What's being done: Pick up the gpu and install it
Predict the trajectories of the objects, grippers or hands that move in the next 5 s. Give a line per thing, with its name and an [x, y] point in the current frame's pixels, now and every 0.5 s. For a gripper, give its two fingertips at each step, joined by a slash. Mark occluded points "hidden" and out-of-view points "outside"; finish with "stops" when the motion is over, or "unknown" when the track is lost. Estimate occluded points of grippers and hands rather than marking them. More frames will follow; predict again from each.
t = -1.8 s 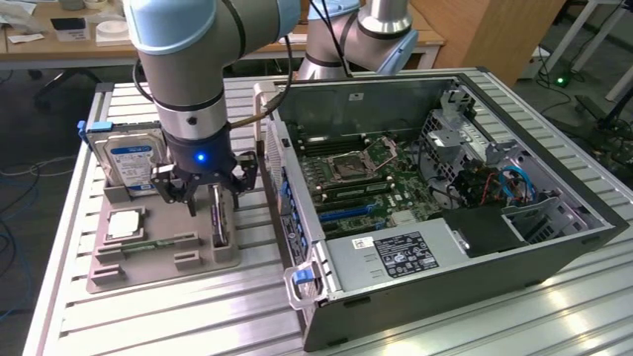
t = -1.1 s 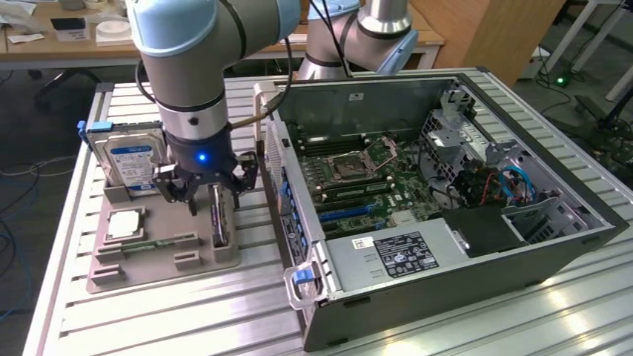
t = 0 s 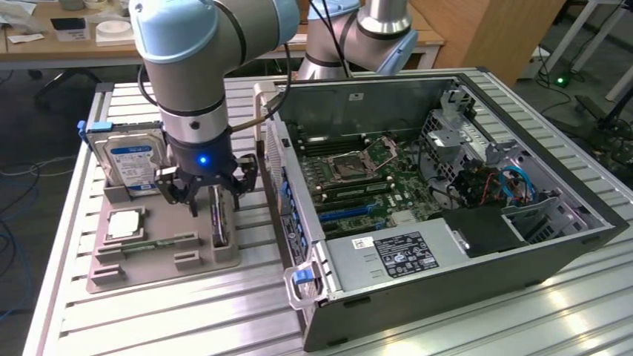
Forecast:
gripper: [235, 207]/[197, 213] [235, 208]/[197, 214] [232, 209]/[201, 215] [231, 210]/[202, 215] [228, 211]/[205, 215] [226, 211]/[207, 215] stops

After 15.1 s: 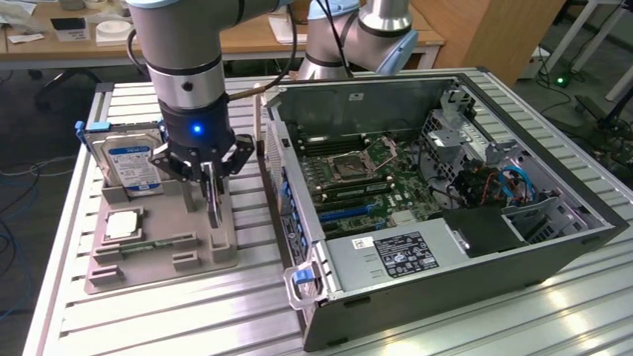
graphics card: [212, 197] [212, 195] [212, 194] [212, 193] [212, 192] [211, 190] [211, 189] [210, 188] [210, 186] [209, 183] [209, 179]
gripper: [219, 191]/[207, 193] [219, 190]/[207, 192] [219, 189]/[207, 191] [219, 188]/[206, 190] [219, 188]/[206, 189] [219, 186]/[206, 187] [218, 185]/[206, 187] [218, 184]/[206, 186] [218, 182]/[205, 183] [217, 177]/[204, 179] [216, 173]/[203, 175]

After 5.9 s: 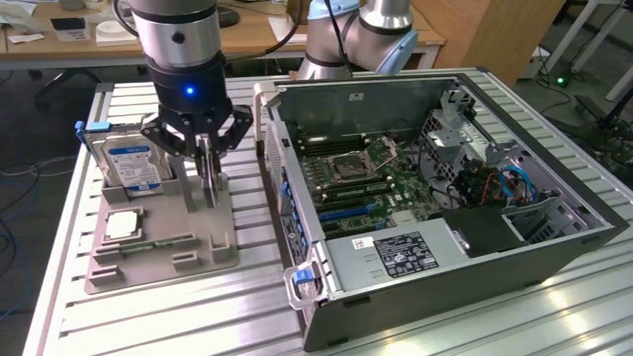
graphics card: [208, 173] [207, 171] [207, 169] [207, 167] [206, 165] [206, 164] [206, 162] stops
gripper: [216, 170]/[202, 171] [216, 167]/[202, 169] [215, 165]/[202, 167] [215, 163]/[201, 165] [215, 162]/[201, 164] [214, 160]/[201, 162] stops

